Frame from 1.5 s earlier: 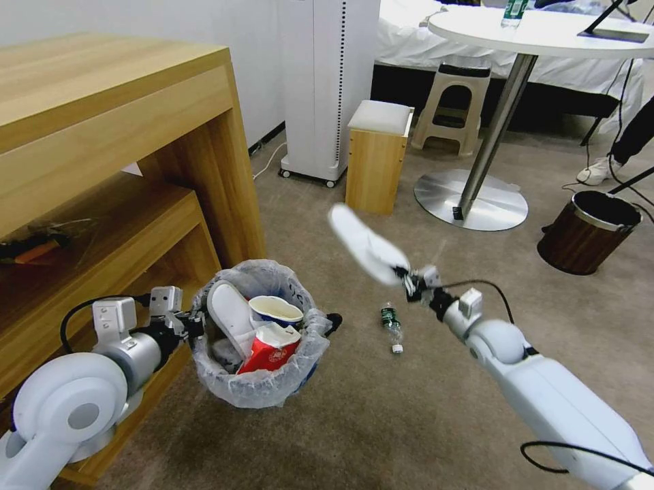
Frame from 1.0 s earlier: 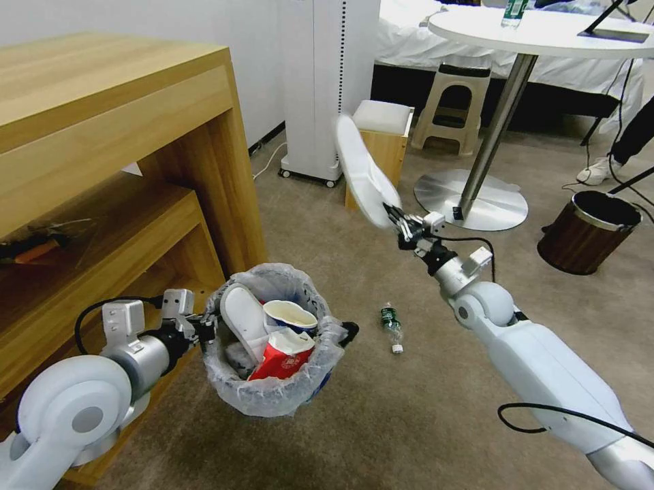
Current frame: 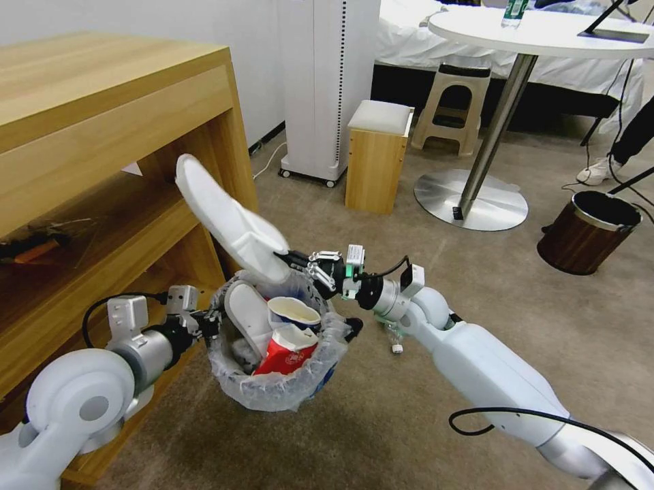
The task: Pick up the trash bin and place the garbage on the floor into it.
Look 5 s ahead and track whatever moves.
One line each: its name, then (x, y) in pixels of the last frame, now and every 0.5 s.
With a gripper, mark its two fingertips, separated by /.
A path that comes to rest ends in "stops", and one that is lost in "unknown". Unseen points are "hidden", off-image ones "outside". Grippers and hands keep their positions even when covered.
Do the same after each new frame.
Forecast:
trash bin with plastic liner: (277, 340) (276, 338) (274, 335) (269, 331) (263, 328) (262, 329) (263, 331) (264, 331) (263, 330) (260, 329) (257, 326)
white slipper: (234, 222) (233, 254) (231, 286) (226, 290) (220, 287) (220, 288) (222, 290) (222, 291) (220, 290) (217, 289) (214, 288)
plastic bottle with green label: (391, 327) (391, 327) (391, 327) (391, 327) (391, 327) (391, 327) (388, 326) (373, 323) (359, 321) (359, 321) (360, 338)
robot's left gripper: (228, 307)/(228, 307) (227, 306)/(227, 306) (226, 306)/(226, 306) (225, 306)/(226, 306) (213, 302)/(213, 302) (210, 304)/(210, 304) (213, 304)/(213, 304) (212, 305)/(212, 305) (211, 304)/(212, 304) (207, 303)/(207, 303) (202, 303)/(203, 303)
robot's right gripper: (277, 256)/(276, 256) (274, 273)/(274, 274) (281, 267)/(277, 283) (291, 254)/(280, 295) (347, 208)/(319, 234) (434, 205)/(396, 219) (461, 213)/(421, 227) (458, 214)/(419, 228) (457, 219)/(418, 233) (451, 225)/(413, 240) (449, 224)/(411, 239)

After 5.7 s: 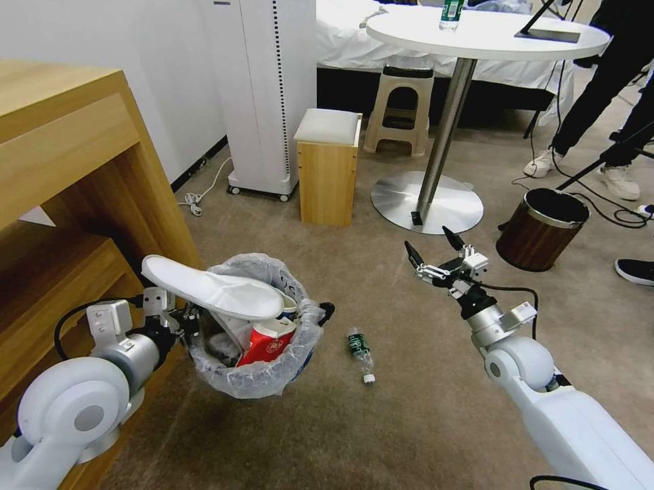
plastic bottle with green label: (361, 354) (363, 380) (364, 390) (364, 389) (364, 389) (364, 389) (363, 389) (363, 389) (367, 382) (371, 373) (378, 344)
robot's right gripper: (443, 230)/(406, 245) (441, 231)/(404, 246) (415, 283)/(381, 298) (400, 345)/(370, 360) (389, 376)/(360, 394) (386, 388)/(359, 407) (378, 388)/(350, 405) (374, 390)/(347, 407) (376, 389)/(355, 401) (374, 381)/(366, 386) (379, 346)/(373, 349)

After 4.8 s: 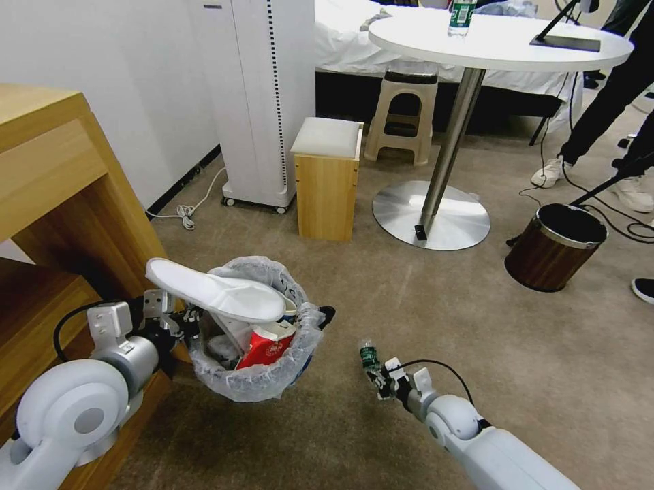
trash bin with plastic liner: (256, 330) (262, 340) (276, 353) (286, 358) (286, 355) (283, 350) (281, 349) (279, 348) (279, 348) (277, 349) (266, 347)
white slipper: (217, 291) (224, 300) (241, 311) (251, 313) (250, 309) (247, 306) (246, 304) (245, 304) (245, 304) (244, 306) (230, 307)
plastic bottle with green label: (374, 367) (368, 300) (334, 239) (297, 237) (270, 269) (267, 278) (273, 284) (286, 306) (286, 333) (286, 362) (278, 355)
robot's left gripper: (203, 307)/(203, 307) (210, 317)/(210, 317) (226, 327)/(226, 327) (237, 327)/(238, 327) (236, 322)/(236, 322) (234, 320)/(234, 320) (232, 319)/(232, 319) (231, 319)/(232, 319) (231, 319)/(231, 319) (229, 318)/(229, 318) (213, 323)/(213, 323)
robot's right gripper: (375, 369)/(369, 372) (369, 292)/(363, 295) (330, 234)/(325, 239) (296, 238)/(292, 246) (264, 291)/(262, 301) (267, 285)/(263, 305) (279, 276)/(270, 327) (298, 284)/(292, 339) (312, 291)/(307, 346) (341, 264)/(327, 311) (438, 214)/(402, 229)

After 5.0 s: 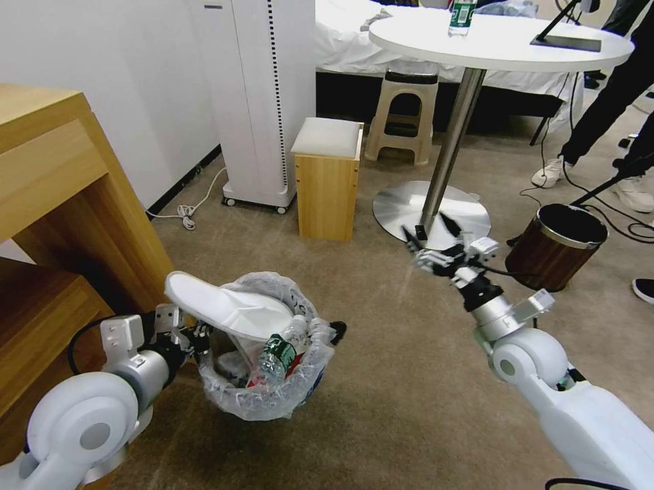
trash bin with plastic liner: (266, 347) (250, 365) (247, 386) (253, 394) (254, 397) (252, 399) (241, 401) stops
white slipper: (230, 307) (219, 327) (221, 348) (226, 355) (228, 357) (230, 356) (227, 351) (225, 354) (212, 365) stops
plastic bottle with green label: (278, 355) (266, 370) (264, 388) (269, 392) (269, 395) (267, 401) (261, 402) stops
robot's left gripper: (213, 323)/(213, 323) (196, 345)/(196, 345) (193, 363)/(193, 363) (203, 378)/(204, 378) (203, 381)/(203, 381) (200, 370)/(212, 367) (163, 352)/(205, 346) (140, 308)/(196, 305) (125, 296)/(185, 302) (96, 320)/(157, 324) (98, 318)/(158, 321)
robot's right gripper: (438, 214)/(402, 229) (493, 218)/(452, 225) (477, 219)/(437, 229) (465, 223)/(427, 234) (461, 224)/(423, 236) (459, 222)/(421, 233) (464, 223)/(425, 234) (499, 229)/(454, 237) (555, 263)/(499, 266) (568, 297)/(510, 299) (567, 292)/(509, 295)

